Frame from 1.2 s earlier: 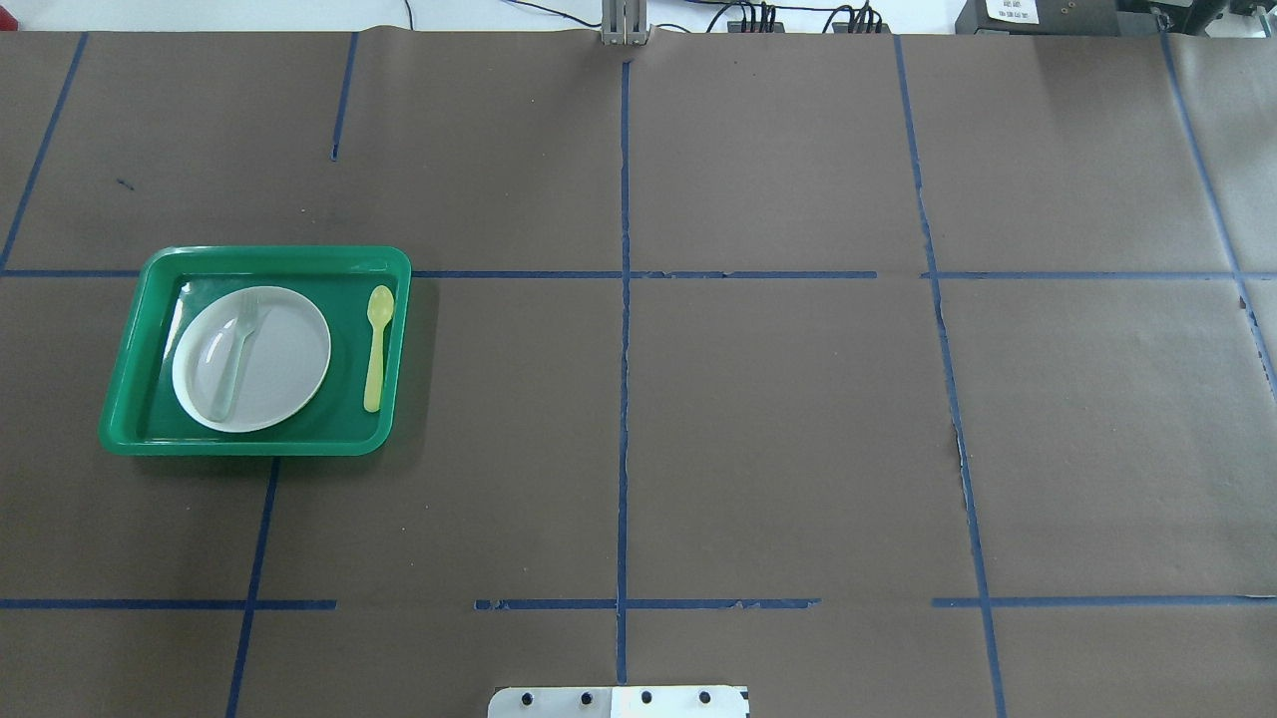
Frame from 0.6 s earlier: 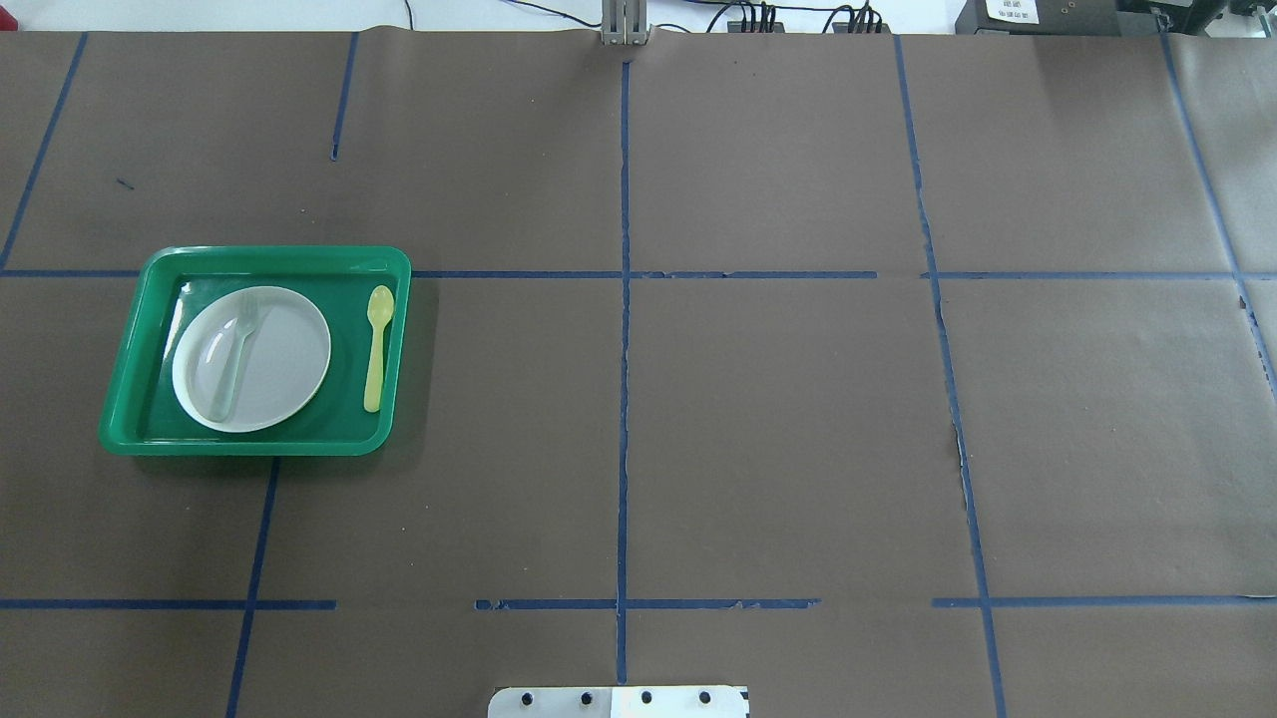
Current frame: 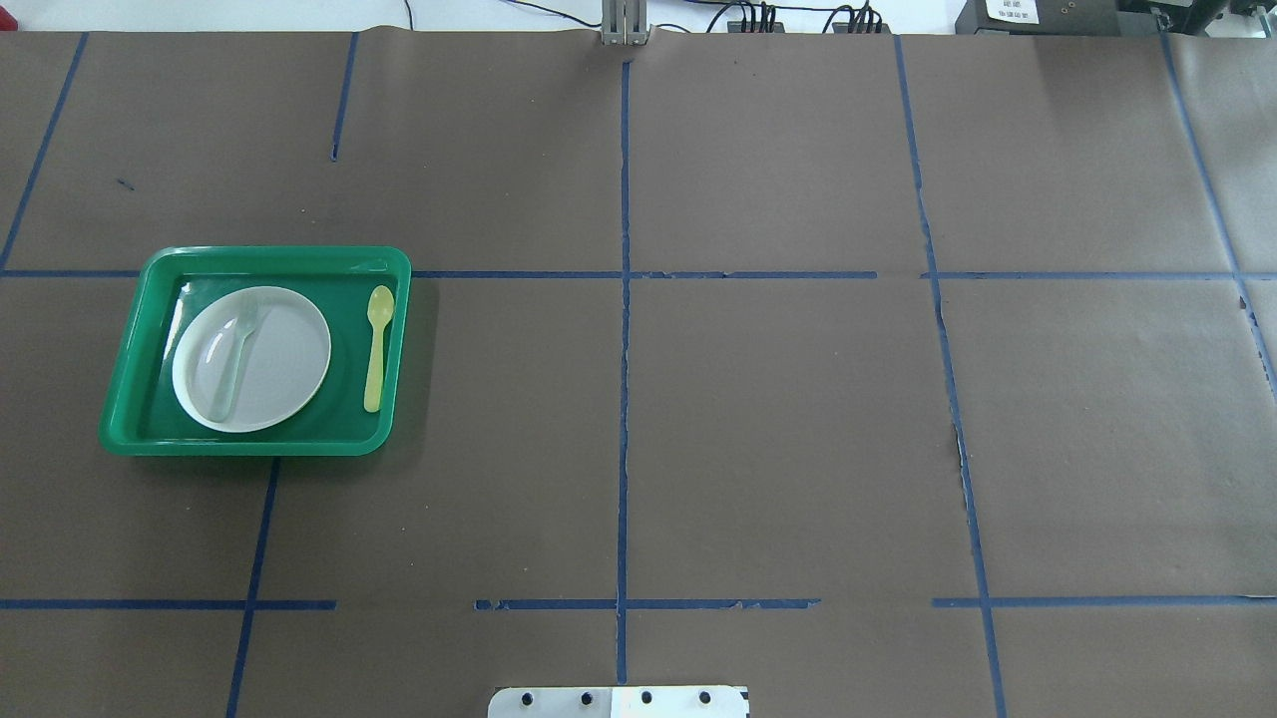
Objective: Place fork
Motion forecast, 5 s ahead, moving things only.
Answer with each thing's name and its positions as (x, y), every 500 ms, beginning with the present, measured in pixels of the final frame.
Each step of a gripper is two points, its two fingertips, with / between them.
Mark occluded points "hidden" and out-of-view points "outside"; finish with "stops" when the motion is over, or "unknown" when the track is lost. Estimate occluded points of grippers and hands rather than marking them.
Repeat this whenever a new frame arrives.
pale translucent plastic fork: (237, 355) (237, 355) (237, 355) (237, 355) (237, 355) (237, 355) (236, 355) (235, 354) (214, 333) (186, 329) (161, 336)
robot's left gripper: outside (75, 305)/(147, 313) (157, 332)/(229, 337) (187, 357)/(257, 361) (205, 361)/(262, 365) (210, 365)/(260, 368) (210, 368)/(257, 371) (229, 369)/(243, 370) (221, 356)/(235, 356) (171, 345)/(185, 345) (152, 356)/(166, 356)

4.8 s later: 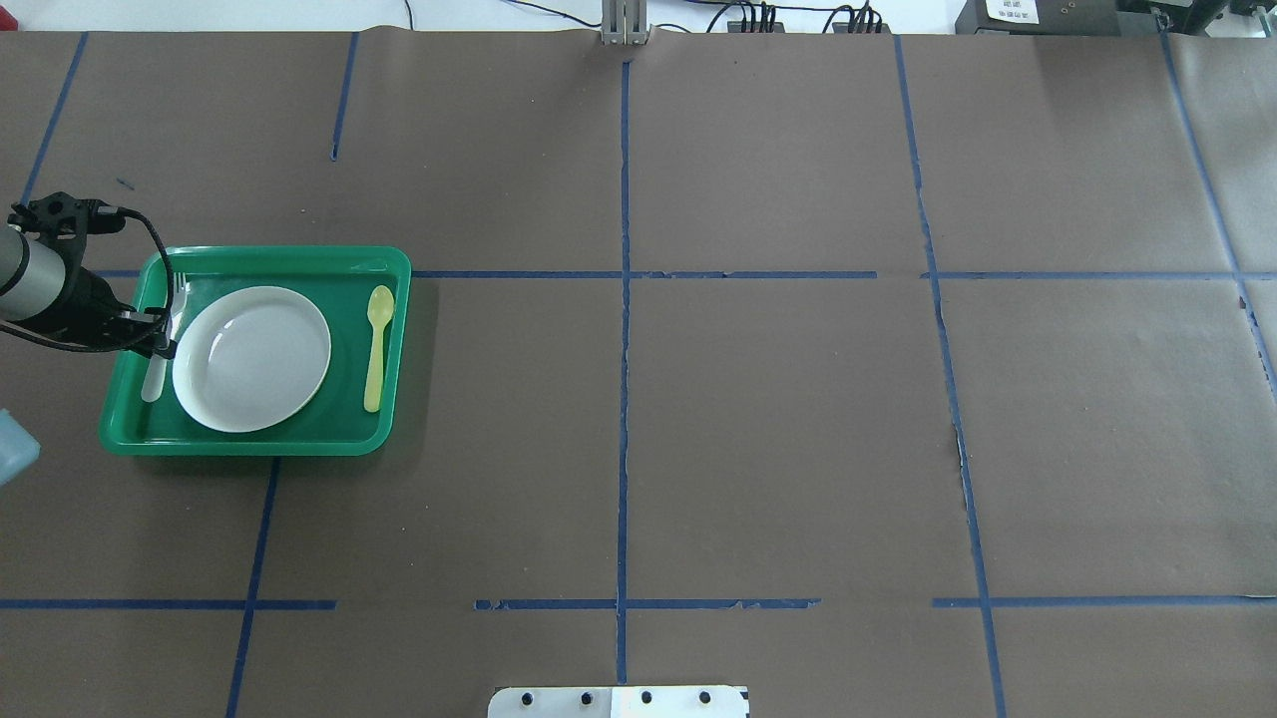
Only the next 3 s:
robot's left gripper: (158, 352)/(172, 352) (146, 360)/(162, 360) (99, 339)/(168, 339) outside/(41, 298) outside outside outside

